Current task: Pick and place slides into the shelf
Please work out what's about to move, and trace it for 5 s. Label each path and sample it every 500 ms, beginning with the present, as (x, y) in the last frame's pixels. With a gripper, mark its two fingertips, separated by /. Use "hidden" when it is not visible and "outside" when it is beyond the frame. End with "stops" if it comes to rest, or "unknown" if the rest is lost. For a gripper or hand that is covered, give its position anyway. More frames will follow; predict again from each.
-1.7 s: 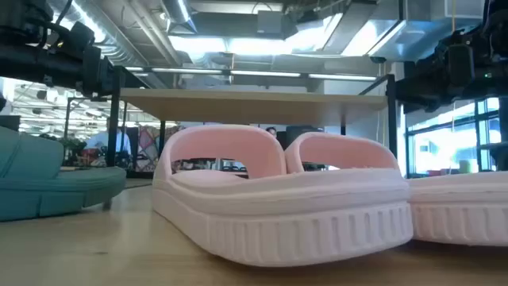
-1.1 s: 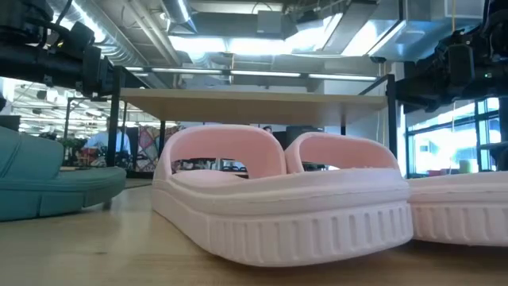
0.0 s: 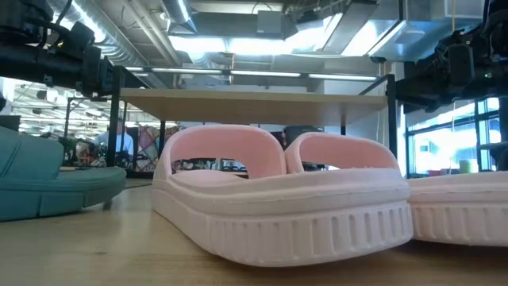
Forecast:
pink slide sandal: (402, 189) (402, 189) (402, 189) (402, 189) (402, 189) (402, 189) (402, 189) (402, 189) (398, 187) (395, 181) (392, 103)
robot's right gripper: (387, 88)/(385, 93) (387, 88)/(385, 93) (387, 87)/(385, 93) (398, 37)/(392, 45) outside outside (342, 53)/(321, 45) (334, 145)/(316, 127) (309, 165)/(301, 147) (307, 159)/(306, 158) (330, 102)/(330, 102)

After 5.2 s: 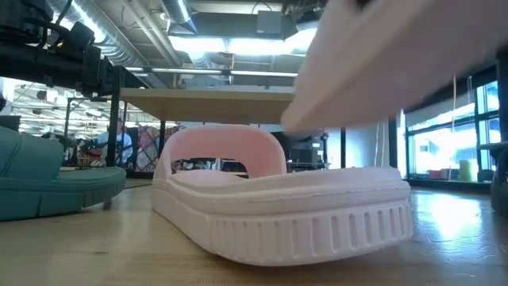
pink slide sandal: (391, 54) (330, 26) (323, 25) (341, 58) (346, 78) (345, 81) (346, 82) stops
wooden shelf with black metal frame: (254, 119) (254, 119) (254, 119) (256, 119) (258, 119) (259, 119) (261, 119) stops
robot's right gripper: (342, 39)/(341, 39) outside (314, 26)/(314, 26) (321, 71)/(321, 71) (323, 92)/(323, 92) (323, 93)/(323, 91) (323, 95)/(322, 88) (326, 96)/(321, 87) (333, 99)/(327, 89) (326, 38)/(322, 36) outside

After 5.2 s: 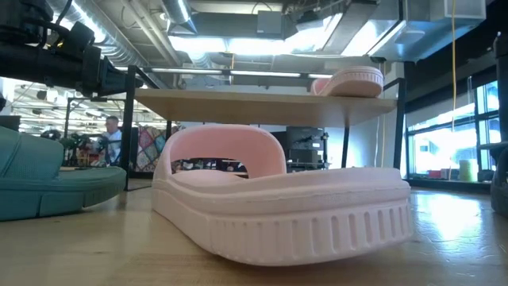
pink slide sandal: (280, 197) (280, 197) (280, 197) (290, 183) (307, 159) (291, 91) (261, 15) (278, 28) (281, 41) (284, 55) (288, 64)
robot's right gripper: outside (236, 99)/(226, 88) (238, 133)/(229, 115) (235, 170)/(227, 148) (233, 164)/(231, 156) (244, 76)/(244, 76) outside (285, 51)/(285, 51) (275, 70)/(275, 70) (277, 67)/(277, 67) (288, 80)/(288, 80)

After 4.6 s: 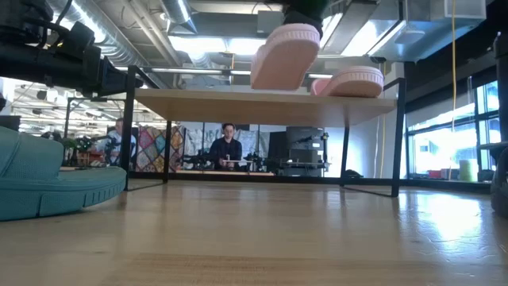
pink slide sandal: (285, 57) (289, 65) (293, 73) (296, 79) stops
robot's right gripper: (279, 64)/(279, 64) (289, 84)/(289, 84) (289, 88)/(289, 88) (289, 89)/(290, 88) (289, 92)/(290, 86) (288, 90)/(290, 84) (295, 78)/(297, 73) (313, 3)/(312, 13) outside outside outside

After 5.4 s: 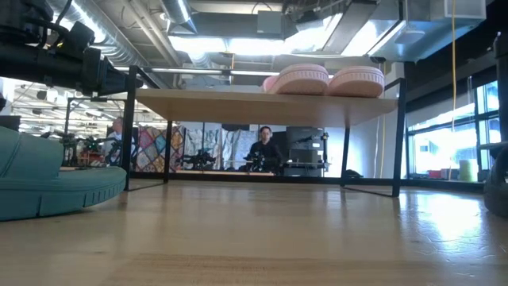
black slide sandal: hidden hidden hidden hidden hidden hidden hidden (329, 45) (346, 90) (363, 135) (376, 171)
black slide sandal: (498, 186) (498, 186) (497, 186) (496, 186) (495, 186) (483, 186) (470, 187) (457, 188) (459, 188) stops
robot's right gripper: outside outside outside outside outside outside outside (314, 28)/(314, 28) (333, 114)/(333, 114) (349, 145)/(349, 141) (348, 146)/(350, 136)

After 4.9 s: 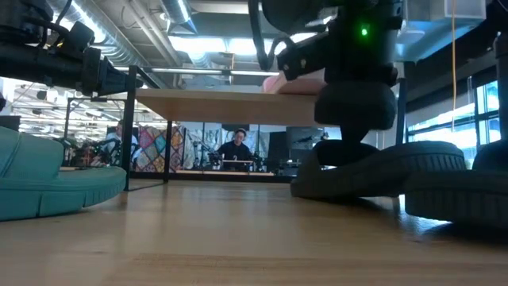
black slide sandal: (376, 171) (376, 171) (376, 171) (376, 171) (347, 178) (328, 179) (324, 178) (319, 176) stops
robot's left gripper: (140, 87)/(143, 85) (140, 87)/(143, 85) (140, 87)/(143, 85) (140, 87)/(143, 85) (140, 87)/(143, 85) (140, 87)/(143, 85) (140, 87)/(143, 85) (140, 87)/(143, 85) (140, 82)/(143, 76) stops
robot's right gripper: (350, 150)/(352, 141) (367, 91)/(364, 90) (471, 86)/(434, 96) (444, 157)/(414, 153) (372, 180)/(360, 169) (352, 197)/(346, 185) (340, 190)/(337, 176) (341, 120)/(338, 112) outside outside (403, 58)/(410, 58)

